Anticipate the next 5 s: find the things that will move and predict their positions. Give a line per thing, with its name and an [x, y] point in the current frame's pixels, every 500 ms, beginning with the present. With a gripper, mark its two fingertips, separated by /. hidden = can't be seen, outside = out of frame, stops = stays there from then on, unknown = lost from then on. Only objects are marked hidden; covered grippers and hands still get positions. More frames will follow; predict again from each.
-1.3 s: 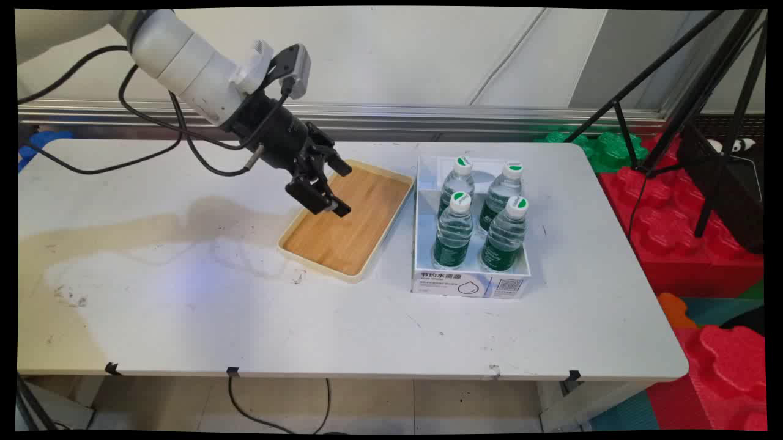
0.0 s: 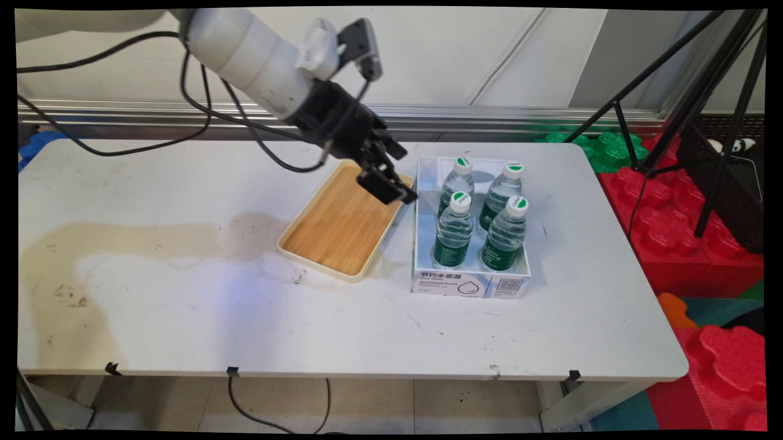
water bottle with green label: [454, 233] [454, 233] [454, 233] [455, 234] [457, 229] [451, 197] [429, 145] [393, 115] [371, 118] [362, 134] [359, 146]
black robot gripper: [414, 198]/[404, 154] [440, 216]/[429, 171] [460, 233]/[450, 188] [472, 240]/[465, 202] [473, 229]/[468, 204] [469, 197]/[461, 171] [446, 144]/[437, 117] [408, 112]/[400, 88] [386, 115]/[379, 95] [376, 131]/[370, 112] [372, 143]/[367, 124]

